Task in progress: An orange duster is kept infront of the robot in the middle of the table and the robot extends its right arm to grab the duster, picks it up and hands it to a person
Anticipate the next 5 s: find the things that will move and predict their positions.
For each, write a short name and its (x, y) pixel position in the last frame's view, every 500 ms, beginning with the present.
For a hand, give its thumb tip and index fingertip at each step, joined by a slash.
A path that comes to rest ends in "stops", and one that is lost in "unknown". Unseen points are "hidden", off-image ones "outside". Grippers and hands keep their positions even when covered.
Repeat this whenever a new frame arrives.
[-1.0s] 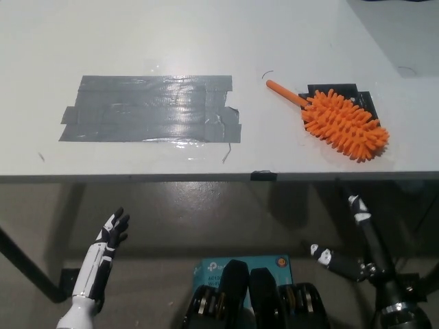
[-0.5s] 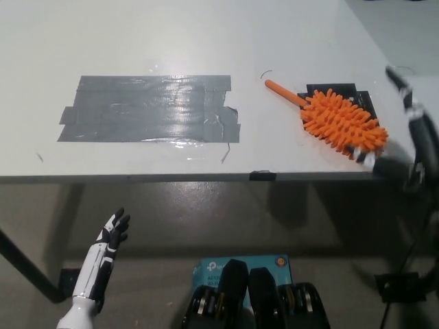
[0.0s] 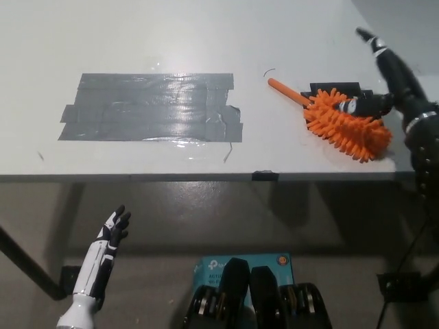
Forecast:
orange duster: (340, 121) (338, 121) (336, 120) (335, 118) (336, 112) (342, 97) (351, 93) (340, 104) (290, 105) (268, 99) (263, 86)
left robot hand: (126, 223)/(123, 206) (126, 229)/(124, 203) (130, 223)/(126, 199) (132, 221)/(126, 197) (134, 217)/(127, 192) (133, 211)/(126, 186) (134, 208)/(128, 183) (134, 210)/(128, 185) (135, 210)/(128, 186) (134, 210)/(128, 186) (134, 206)/(128, 182)
right robot hand: (334, 106)/(357, 29) (322, 143)/(331, 80) (325, 149)/(352, 95) (327, 143)/(349, 94) (333, 129)/(346, 90) (336, 119)/(348, 86) (341, 114)/(361, 86) (328, 106)/(341, 91) (279, 101)/(273, 95) (260, 93)/(251, 85) (255, 80)/(241, 72)
human hand: outside outside outside outside outside outside outside outside outside (249, 55)/(261, 47) (250, 43)/(263, 36)

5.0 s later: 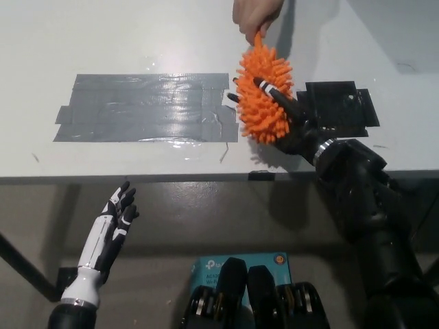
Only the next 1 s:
orange duster: (263, 86) (258, 5) hidden
right robot hand: (255, 80)/(241, 72) (254, 79)/(232, 72) (300, 97)/(272, 80)

